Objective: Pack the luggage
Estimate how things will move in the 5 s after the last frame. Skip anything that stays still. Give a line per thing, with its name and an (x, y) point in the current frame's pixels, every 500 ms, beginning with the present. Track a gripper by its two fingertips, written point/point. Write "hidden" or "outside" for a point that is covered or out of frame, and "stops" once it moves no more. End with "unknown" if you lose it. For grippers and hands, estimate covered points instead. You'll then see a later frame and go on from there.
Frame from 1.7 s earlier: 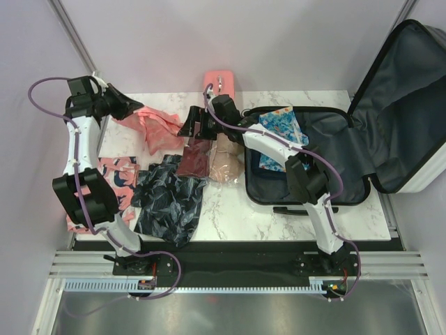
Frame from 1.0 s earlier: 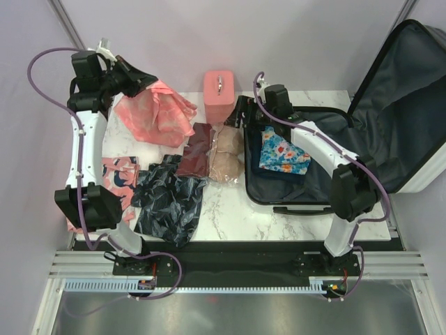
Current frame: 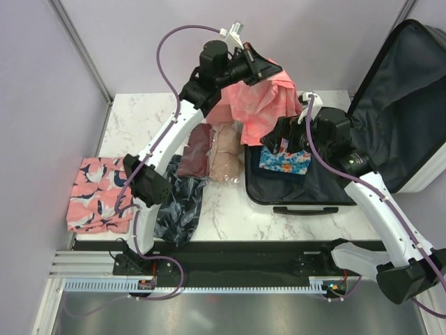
coral tie-dye garment: (263, 103) (275, 102) (280, 103) (278, 105) (275, 107) (276, 109) (283, 111) (281, 109) (279, 107) (282, 109) (285, 112)
robot's left gripper: (280, 68)/(280, 68) (297, 61)/(297, 61) (302, 64)/(302, 64) (298, 62)/(298, 62) (282, 68)/(282, 68) (279, 72)/(279, 72) (279, 79)/(279, 79) (279, 77)/(279, 77) (274, 71)/(274, 71) (275, 63)/(275, 63) (273, 89)/(273, 89)
robot's right gripper: (262, 139)/(283, 134) (260, 134)/(281, 131) (258, 110)/(279, 110) (284, 104)/(309, 107) (289, 91)/(314, 95) (302, 86)/(325, 88) (299, 95)/(319, 94) (294, 109)/(305, 108) (305, 85)/(305, 85) (310, 67)/(310, 67) (307, 94)/(307, 94)

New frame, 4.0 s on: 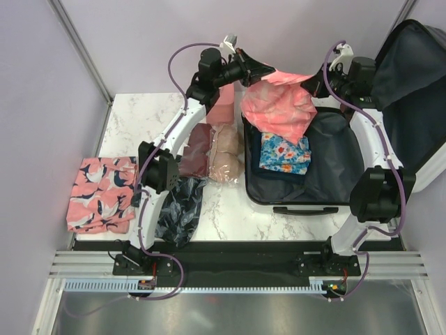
coral tie-dye garment: (279, 106) (282, 109) (285, 112) (282, 122) (276, 134) (277, 143) (280, 152) stops
robot's left gripper: (274, 70)/(274, 70) (275, 62)/(275, 62) (272, 93)/(272, 93) (263, 122)/(263, 122) (255, 148)/(256, 147) (246, 154)/(254, 147) (261, 109)/(271, 104) (262, 121)/(272, 117) (260, 124)/(270, 119) (247, 109)/(261, 104) (173, 130)/(188, 121)
robot's right gripper: (305, 84)/(305, 84) (311, 65)/(311, 65) (306, 100)/(306, 100) (299, 125)/(299, 125) (292, 149)/(296, 149) (294, 157)/(315, 154) (289, 134)/(309, 134) (282, 114)/(300, 116) (276, 124)/(294, 126) (279, 112)/(299, 113) (234, 112)/(255, 108)

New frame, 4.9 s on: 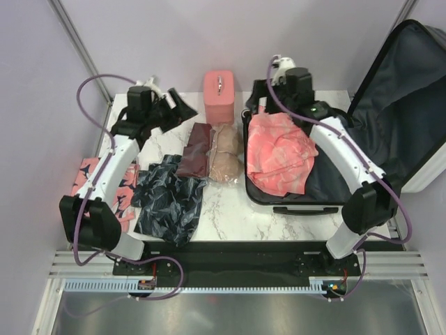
dark leaf-print shorts: (169, 200) (169, 200) (169, 200) (169, 200) (171, 201) (172, 202) (174, 203) (191, 190) (208, 178) (221, 156) (241, 132)
robot's left gripper: (182, 121)/(198, 112) (152, 162)/(167, 150) (153, 183)/(168, 171) (157, 185)/(174, 173) (158, 185)/(175, 173) (158, 187)/(175, 174) (158, 186)/(175, 174) (163, 184)/(179, 172) (176, 149)/(191, 139) (183, 140)/(197, 130) (184, 140)/(198, 130)
robot's right gripper: (248, 104)/(269, 100) (195, 185)/(215, 178) (183, 198)/(205, 194) (186, 201)/(207, 198) (193, 204)/(197, 204) (193, 205)/(193, 205) (190, 194)/(190, 194) (199, 177)/(199, 177) (205, 163)/(205, 163) (216, 137)/(216, 137) (239, 103)/(239, 103)

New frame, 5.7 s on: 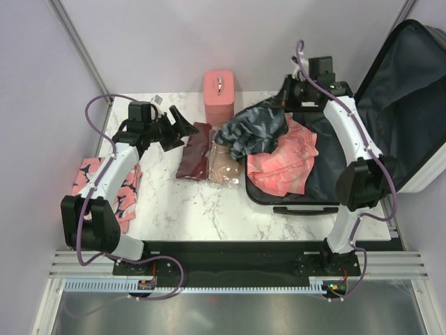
dark leaf-print shorts: (255, 129) (259, 131) (269, 130) (277, 131) (282, 133) (282, 133) (282, 134) stops
robot's left gripper: (184, 142)/(198, 131) (192, 148)/(206, 138) (228, 146)/(240, 138) (232, 138)/(244, 129) (231, 139)/(244, 130) (228, 142)/(241, 133) (209, 135)/(222, 126) (170, 149)/(182, 136) (128, 173)/(144, 158) (111, 188)/(132, 179) (122, 190)/(141, 186)
robot's right gripper: (271, 105)/(271, 105) (283, 116)/(283, 116) (297, 121)/(297, 121) (310, 126)/(310, 126) (316, 130)/(316, 130) (307, 130)/(324, 135) (284, 105)/(305, 109) (264, 141)/(282, 144) (263, 133)/(281, 137) (256, 113)/(275, 116) (253, 112)/(271, 116)

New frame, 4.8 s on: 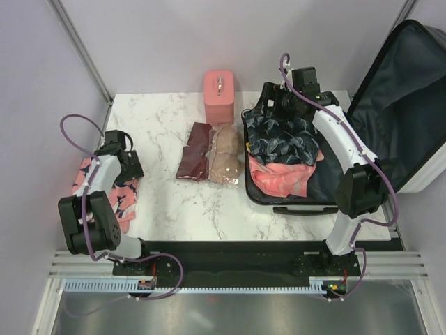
pink shark-print shorts: (102, 195) (101, 195) (110, 194) (146, 191) (164, 190) (164, 188) (164, 188) (163, 188) (160, 188) (155, 188) (151, 189)
maroon packet: (196, 152) (196, 152) (196, 152) (196, 152) (207, 156) stops
robot's left gripper: (115, 186)/(137, 180) (124, 189)/(135, 187) (135, 185)/(135, 185) (174, 178)/(174, 178) (179, 175)/(199, 167) (141, 171)/(159, 157) (126, 180)/(144, 167) (122, 183)/(140, 172) (131, 183)/(139, 178) (130, 182)/(130, 182) (123, 184)/(125, 183)
robot's right gripper: (254, 113)/(273, 117) (252, 111)/(270, 116) (252, 111)/(270, 115) (251, 111)/(269, 116) (231, 127)/(249, 129) (189, 161)/(206, 158) (179, 180)/(198, 178) (179, 182)/(199, 179) (174, 181)/(192, 178) (174, 181)/(192, 176) (166, 176)/(184, 170)

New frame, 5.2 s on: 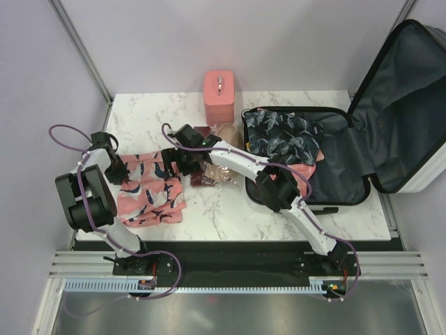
pink shark-print shorts: (150, 189) (151, 189) (151, 189) (148, 189) (156, 184) (163, 176) (177, 159) (212, 143) (246, 140) (280, 136) (286, 138)
robot's left gripper: (124, 183)/(125, 182) (126, 184)/(127, 184) (127, 186)/(129, 185) (129, 186)/(131, 185) (134, 178)/(134, 178) (143, 165)/(143, 165) (154, 150)/(154, 150) (191, 135)/(191, 135) (223, 125)/(223, 125) (262, 128)/(262, 128) (264, 133)/(264, 133)
robot's right gripper: (166, 179)/(184, 174) (166, 181)/(183, 177) (162, 180)/(178, 178) (167, 183)/(169, 183) (180, 179)/(180, 179) (184, 164)/(184, 164) (194, 147)/(194, 147) (236, 130)/(236, 130) (267, 125)/(267, 125) (312, 120)/(312, 120) (316, 127)/(316, 127)

